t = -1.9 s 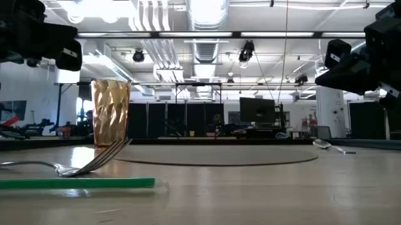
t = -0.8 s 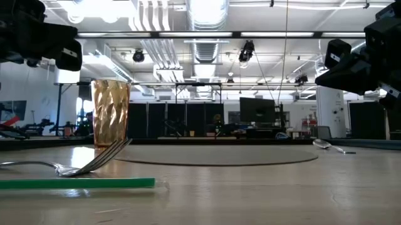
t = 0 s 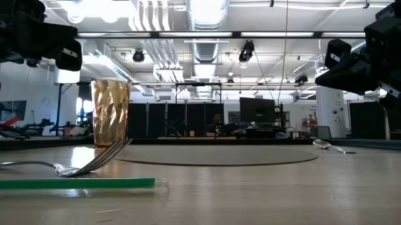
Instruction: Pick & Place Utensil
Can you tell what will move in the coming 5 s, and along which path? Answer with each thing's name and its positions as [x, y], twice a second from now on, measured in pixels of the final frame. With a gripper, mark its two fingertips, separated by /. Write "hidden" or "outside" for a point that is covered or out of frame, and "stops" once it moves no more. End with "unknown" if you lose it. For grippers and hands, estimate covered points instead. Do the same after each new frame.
robot's left gripper: [73, 41]/[73, 41] [73, 41]/[72, 41] [73, 41]/[72, 41] [73, 41]/[73, 41] [73, 41]/[73, 41] [73, 41]/[72, 41] [73, 41]/[72, 41] [73, 41]/[73, 41] [76, 33]/[75, 33] [88, 25]/[86, 23] [101, 48]/[101, 38]

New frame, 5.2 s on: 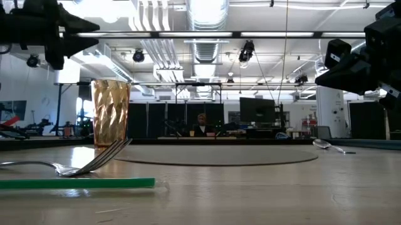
robot's left gripper: [99, 41]/[102, 31] [101, 36]/[108, 28] [104, 31]/[113, 24] [102, 44]/[112, 37] [105, 60]/[116, 55] [108, 68]/[117, 63] [109, 76]/[116, 73] [106, 85]/[113, 84] [106, 91]/[113, 90] [105, 96]/[110, 96] [106, 96]/[106, 96]

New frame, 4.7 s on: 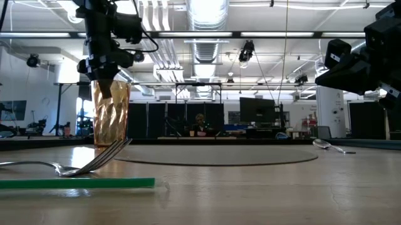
amber faceted cup: [111, 114] [112, 114] [133, 90] [155, 65] [159, 79] [159, 95] [156, 114] stops
robot's left gripper: [104, 96]/[106, 96] [106, 95]/[106, 95] [129, 66]/[129, 66] [148, 48]/[148, 48] [149, 69]/[149, 69] [154, 80]/[154, 79] [149, 96]/[149, 96] [151, 97]/[151, 97] stops

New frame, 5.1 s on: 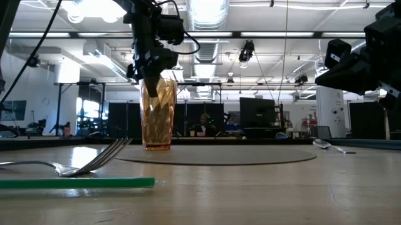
robot's left gripper: [148, 97]/[152, 95] [153, 78]/[157, 75] [151, 52]/[155, 48] [159, 19]/[161, 12] outside outside outside outside outside outside outside
robot's right gripper: [317, 81]/[317, 81] [317, 81]/[317, 81] [317, 81]/[317, 81] [317, 81]/[317, 81] [317, 81]/[316, 81] [316, 76]/[316, 76] [317, 8]/[317, 8] outside outside outside outside/[329, 2]

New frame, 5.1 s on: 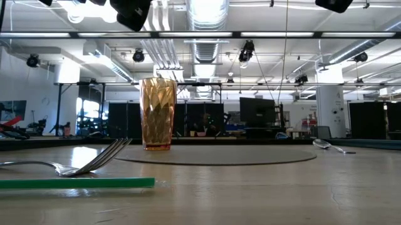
blue bowl: hidden hidden hidden hidden hidden hidden hidden [330, 22] [254, 22] [231, 38] [227, 57]
robot's left gripper: outside outside outside outside outside outside outside outside outside [141, 13]/outside [138, 20]/[124, 7]
robot's right gripper: outside outside/[363, 15] outside/[384, 51] outside/[398, 80] outside outside outside [310, 47]/[310, 47] [264, 47]/[264, 47] [255, 53]/[255, 53] [253, 76]/[253, 76]

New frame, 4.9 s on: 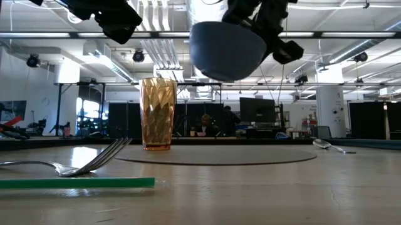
blue bowl: [227, 52] [226, 75] [220, 79] [218, 91] [221, 114] [224, 129] stops
robot's left gripper: [138, 19]/[125, 6] [136, 23]/[123, 10] [136, 23]/[123, 10] [133, 28]/[120, 15] [128, 37]/[115, 24] [124, 43]/[111, 30] [125, 43]/[111, 30] [125, 43]/[111, 30] [125, 43]/[111, 30] [125, 43]/[111, 30] [128, 42]/[116, 30]
robot's right gripper: [252, 69]/[252, 69] [252, 88]/[252, 88] [237, 81]/[237, 81] [241, 101]/[241, 101] [243, 116]/[243, 116] [244, 122]/[244, 122] [244, 127]/[244, 127] [244, 125]/[244, 125] [240, 122]/[245, 124] [229, 102]/[235, 107] [241, 75]/[243, 79]

